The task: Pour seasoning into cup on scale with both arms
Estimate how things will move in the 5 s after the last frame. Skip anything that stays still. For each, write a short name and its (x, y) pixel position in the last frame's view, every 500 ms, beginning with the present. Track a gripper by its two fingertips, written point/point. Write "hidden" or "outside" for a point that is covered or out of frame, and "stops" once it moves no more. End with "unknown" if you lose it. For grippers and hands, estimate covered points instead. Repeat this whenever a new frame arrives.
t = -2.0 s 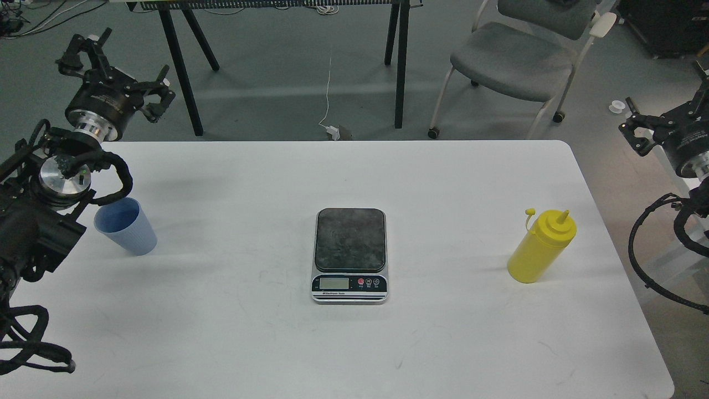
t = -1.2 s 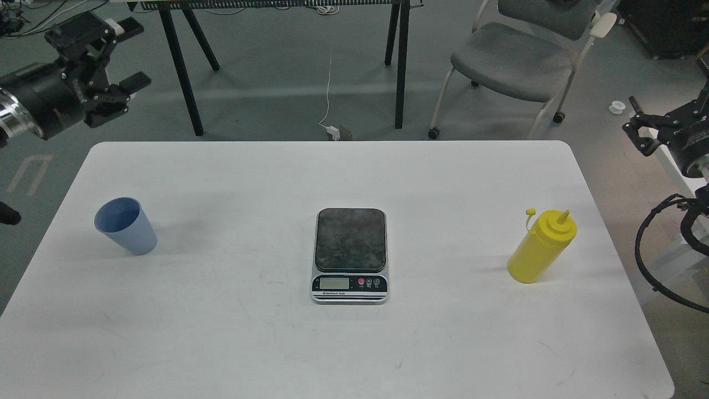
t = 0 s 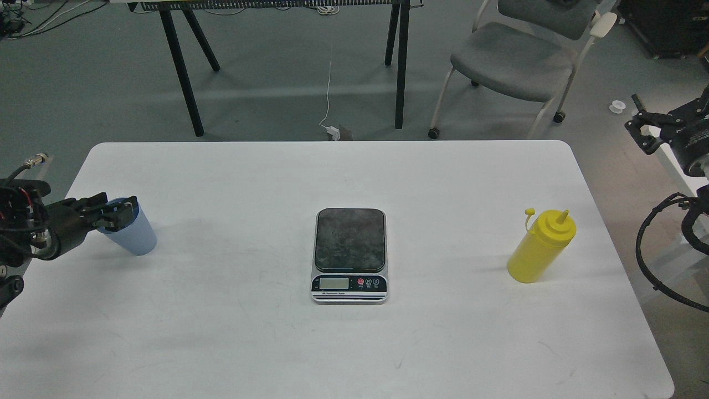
blue plastic cup: (126, 226) (130, 225) (131, 223) (127, 224) (141, 196) (236, 180) (345, 210) (351, 211) (351, 219) stops
robot's left gripper: (136, 205)/(110, 202) (134, 205)/(108, 201) (122, 208)/(95, 203) (103, 214)/(97, 213) (107, 192)/(105, 192) (226, 146)/(225, 145) (341, 191)/(340, 189) (347, 193)/(345, 190) (351, 209)/(337, 193) (364, 159)/(336, 144) outside/(301, 16)
robot's right gripper: (705, 59)/(641, 93) (704, 63)/(641, 96) (702, 68)/(640, 101) (702, 71)/(640, 103) (703, 73)/(641, 105) outside/(672, 108) outside/(705, 116) outside outside/(706, 121) outside outside/(655, 263)

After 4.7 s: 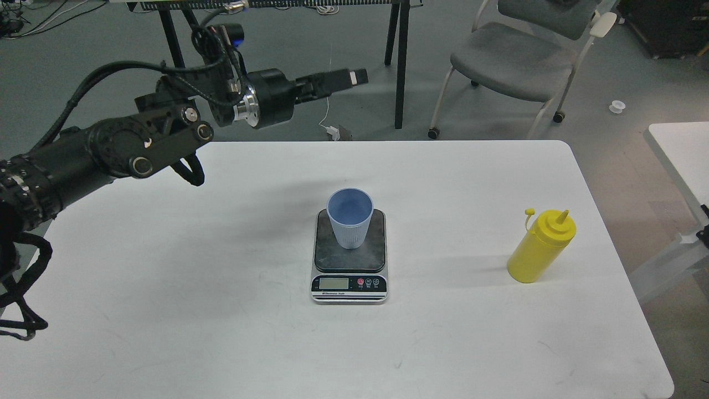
yellow squeeze bottle: (542, 246) (542, 246) (542, 246) (542, 246) (542, 246) (542, 243) (541, 239) (538, 234) (519, 160) (500, 86) (454, 68)
robot's left gripper: (361, 71)/(332, 81) outside outside/(206, 35) (157, 1)/(207, 42) (156, 3)/(205, 44) outside/(198, 40) outside/(196, 40) outside/(196, 40) outside/(189, 36) outside/(192, 39) (156, 34)/(203, 71)
robot's right gripper: outside (676, 255)/(621, 279) (614, 267)/(563, 286) (590, 253)/(541, 270) (581, 250)/(532, 265) (572, 240)/(525, 255) (557, 228)/(511, 241) (546, 223)/(518, 230) (580, 174)/(553, 184) (519, 42)/(495, 70) (460, 37)/(458, 60)

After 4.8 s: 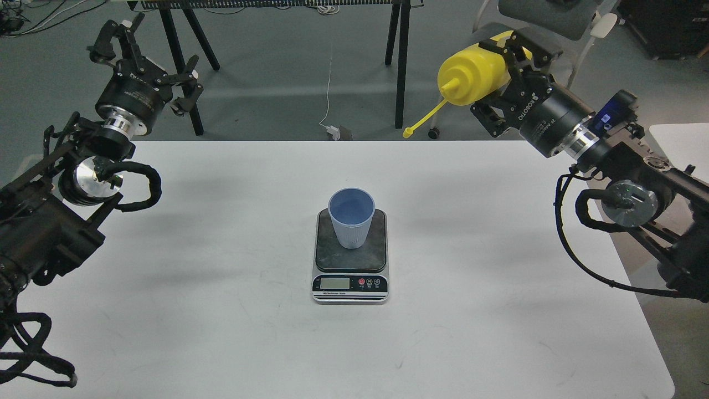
yellow squeeze bottle: (483, 69) (426, 67) (370, 76) (354, 105) (357, 119) (452, 81) (526, 96) (538, 155) (528, 213) (526, 231) (527, 237)
robot's left gripper: (144, 22)/(193, 61) (156, 35)/(203, 71) (156, 38)/(203, 74) (153, 42)/(200, 78) (154, 43)/(201, 79) (156, 42)/(203, 78) (160, 41)/(206, 77) (157, 48)/(203, 83) (168, 64)/(213, 97) (171, 72)/(214, 104) (170, 70)/(214, 103)
robot's right gripper: (480, 36)/(466, 64) (419, 42)/(426, 59) (338, 73)/(356, 72) (319, 118)/(337, 108) (324, 125)/(341, 116) (423, 61)/(434, 72) (532, 67)/(519, 93) (553, 141)/(527, 158) (533, 197)/(507, 207) (534, 215)/(507, 226) (540, 220)/(503, 235)

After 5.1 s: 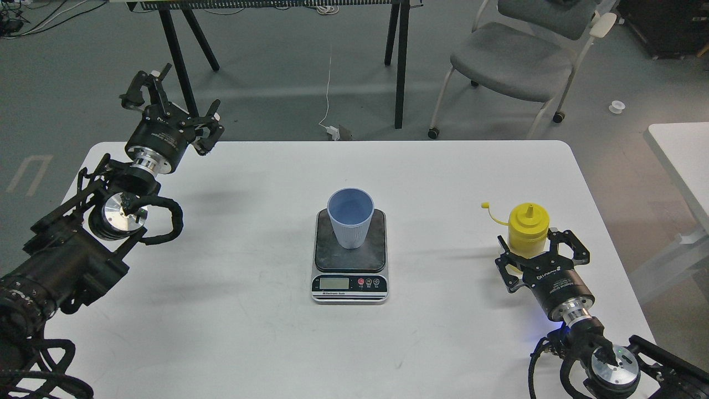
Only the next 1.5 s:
yellow squeeze bottle: (527, 238) (538, 242) stops
robot's left gripper: (171, 71)/(214, 104) (171, 69)/(215, 102) (162, 65)/(207, 98) (147, 69)/(195, 100)
robot's right gripper: (542, 221)/(503, 236) (566, 247)/(521, 262) (633, 247)/(582, 268) outside/(660, 153)

